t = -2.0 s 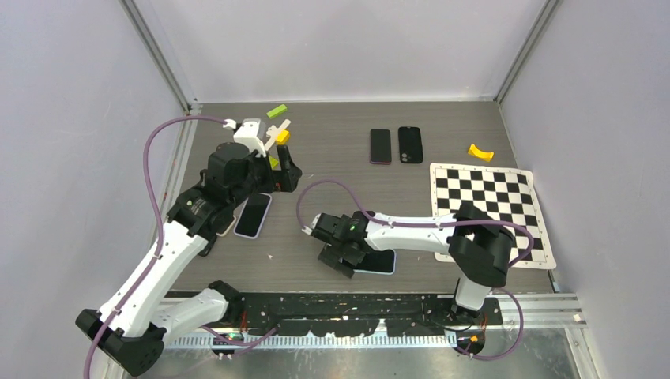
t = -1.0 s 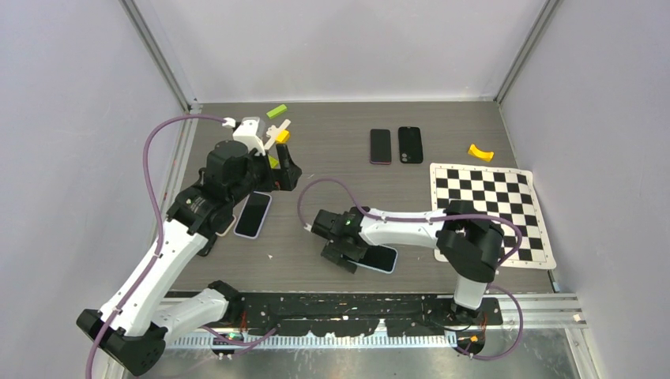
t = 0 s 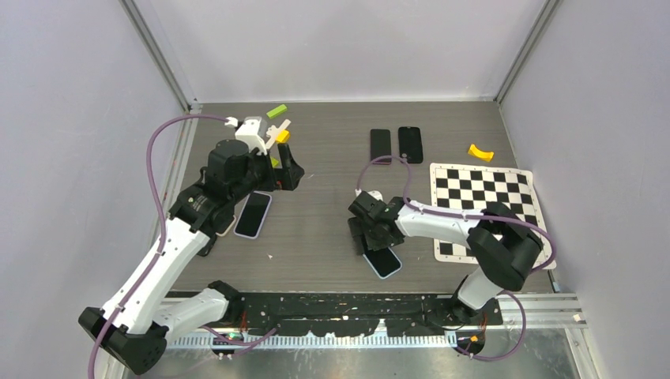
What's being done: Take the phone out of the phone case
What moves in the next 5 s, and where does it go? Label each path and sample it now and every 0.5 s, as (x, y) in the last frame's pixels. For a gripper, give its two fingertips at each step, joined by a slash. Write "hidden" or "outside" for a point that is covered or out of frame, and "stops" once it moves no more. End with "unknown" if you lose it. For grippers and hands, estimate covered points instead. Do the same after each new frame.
light blue phone case: (379, 257) (375, 238) (344, 223) (333, 201) (323, 178) (315, 155) (317, 145) (313, 139) (312, 147) (314, 153) (314, 147)
black phone: (379, 257) (375, 238) (344, 223) (333, 201) (323, 178) (315, 155) (317, 144) (313, 139) (312, 147) (314, 153) (314, 147)
robot's left gripper: (271, 167)/(302, 168) (281, 179)/(310, 179) (307, 195)/(329, 189) (325, 198)/(333, 195) (324, 191)/(325, 190) (304, 138)/(304, 137) (304, 129)/(304, 127) (304, 124)/(303, 122) (303, 132)/(302, 130) (309, 137)/(309, 134) (306, 129)/(306, 126)
robot's right gripper: (363, 252)/(388, 245) (362, 233)/(385, 228) (333, 220)/(354, 216) (321, 215)/(342, 211) (321, 206)/(346, 203) (337, 192)/(351, 193) (326, 171)/(334, 173) (321, 164)/(322, 164) (310, 173)/(312, 171) (312, 180)/(315, 177) (318, 173)/(320, 173)

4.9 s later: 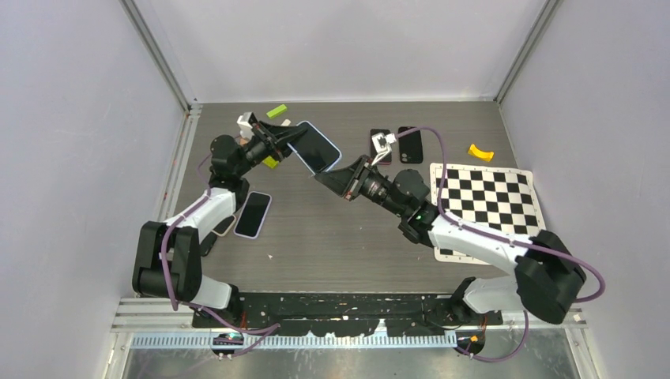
light blue phone case: (314, 148) (310, 138) (312, 148) (314, 158) (315, 161) (317, 160) (321, 163) (331, 152) (332, 144) stops
black phone: (314, 148) (310, 138) (312, 148) (314, 158) (315, 161) (317, 159) (321, 163) (331, 152) (332, 144) stops
robot's left gripper: (308, 130)/(307, 128) (301, 119)/(300, 117) (305, 125)/(304, 123) (310, 146)/(309, 144) (310, 145)/(308, 142) (311, 141)/(310, 139) (314, 149)/(314, 139) (301, 162)/(308, 153) (314, 169)/(321, 163) (314, 166)/(321, 161) (319, 171)/(323, 168)
robot's right gripper: (318, 174)/(320, 174) (315, 166)/(315, 168) (339, 166)/(345, 167) (354, 171)/(359, 169) (335, 164)/(339, 165) (328, 160)/(332, 163) (327, 165)/(328, 166) (339, 155)/(340, 156) (338, 147)/(338, 149) stops

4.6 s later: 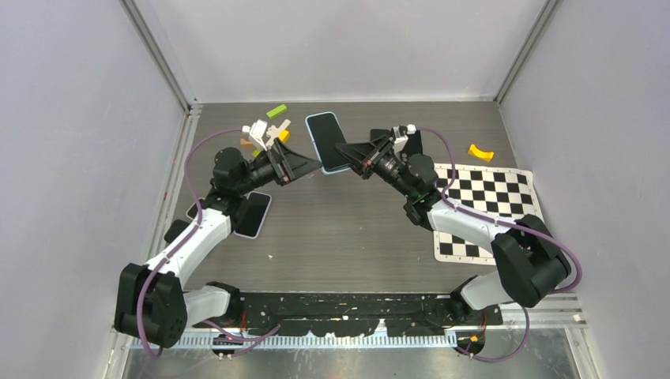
black phone: (329, 142) (337, 142) (345, 142) (352, 140) (351, 142) stops
phone in lilac case: (252, 215) (252, 215) (252, 215) (252, 215) (252, 215) (252, 215) (252, 215) (252, 215) (254, 215) (273, 226) (278, 228)
robot's left gripper: (314, 168)/(321, 163) (321, 171)/(323, 170) (321, 161)/(321, 161) (324, 160)/(324, 159) (319, 161)/(329, 156) (302, 165)/(324, 157) (263, 184)/(291, 176) (237, 203)/(261, 188) (242, 207)/(262, 189) (264, 225)/(287, 209) (264, 229)/(292, 221)
robot's right gripper: (335, 147)/(335, 148) (333, 149)/(333, 151) (344, 155)/(345, 156) (357, 142)/(358, 143) (351, 142)/(353, 145) (347, 146)/(362, 157) (359, 151)/(380, 162) (351, 187)/(369, 198) (353, 184)/(369, 195) (354, 186)/(369, 198) (354, 188)/(370, 200)

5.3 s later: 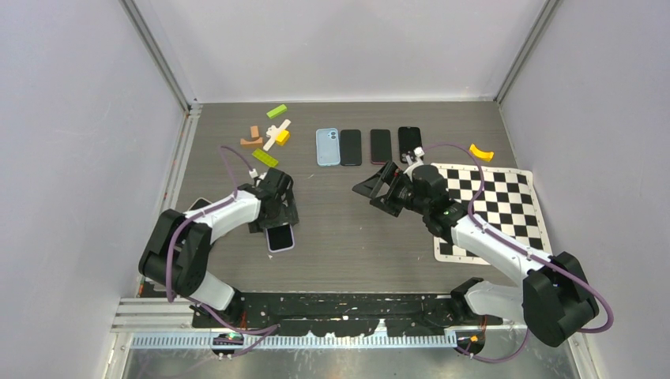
phone in lilac case: (278, 228) (283, 223) (290, 217) (300, 211) (298, 211) (300, 209) (307, 197) (314, 183) (317, 169) (313, 166) (313, 162)
robot's left gripper: (262, 229)/(290, 222) (268, 227)/(286, 223) (282, 215)/(301, 208) (292, 210)/(309, 202) (291, 213)/(308, 204) (289, 202)/(313, 196) (302, 170)/(319, 175) (323, 158)/(326, 159) (322, 153)/(320, 153) (322, 154)/(322, 153) (321, 146)/(321, 146)
robot's right gripper: (355, 188)/(371, 201) (357, 191)/(375, 203) (337, 217)/(357, 223) (293, 236)/(317, 233) (295, 219)/(305, 218) (308, 211)/(311, 211) (323, 190)/(325, 190) (318, 195)/(320, 194) (326, 174)/(327, 174) (319, 173)/(319, 173) (320, 184)/(324, 178)

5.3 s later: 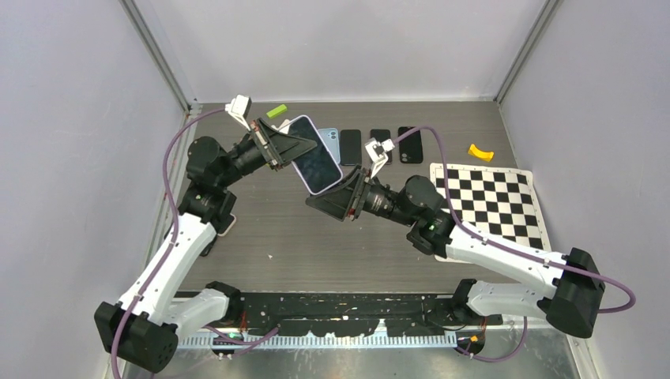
phone in lilac case: (311, 155) (307, 149) (307, 148) (307, 149) (301, 146) (306, 151) (303, 157) (295, 162) (293, 172) (291, 177) (288, 179)
robot's left gripper: (314, 141)/(315, 140) (309, 135)/(309, 134) (309, 134)/(309, 133) (309, 135)/(309, 134) (307, 133)/(307, 132) (308, 134)/(308, 132) (312, 149)/(312, 147) (303, 154)/(304, 153) (303, 164)/(303, 164) stops
robot's right gripper: (307, 200)/(311, 194) (307, 194)/(311, 187) (310, 188)/(311, 184) (311, 183)/(315, 177) (305, 184)/(306, 183) (300, 185)/(303, 182) (315, 198)/(318, 196) (319, 201)/(333, 186) (306, 212)/(312, 202) (303, 214)/(304, 212) (298, 213)/(298, 211)

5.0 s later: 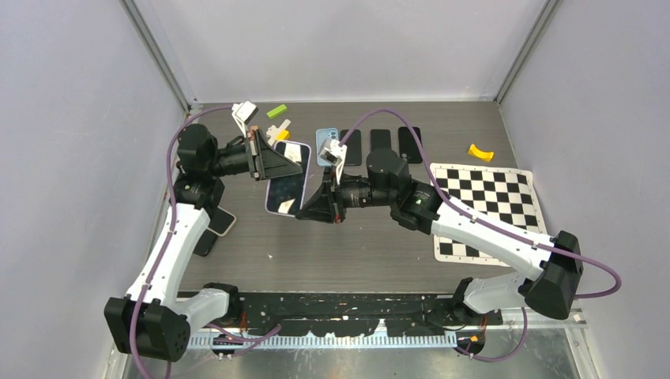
phone in lilac case: (288, 179) (293, 171) (295, 173) (294, 173) (292, 172) (295, 178) (296, 173) (291, 167) (287, 165) (284, 164) (281, 159)
robot's left gripper: (304, 168)/(304, 168) (309, 162)/(309, 160) (310, 162)/(311, 161) (309, 162)/(309, 161) (309, 161)/(309, 160) (312, 168)/(312, 167) (314, 165)/(314, 163) (305, 155)/(305, 153) (304, 155)/(304, 153) (300, 152)/(299, 151) (296, 148)/(296, 146)
robot's right gripper: (298, 215)/(299, 213) (301, 206)/(301, 206) (305, 212)/(319, 193) (297, 205)/(304, 198) (296, 208)/(298, 205) (296, 213)/(299, 209) (295, 217)/(295, 217) (301, 215)/(311, 204) (295, 201)/(299, 198) (292, 198)/(293, 197) (292, 194)/(295, 191)

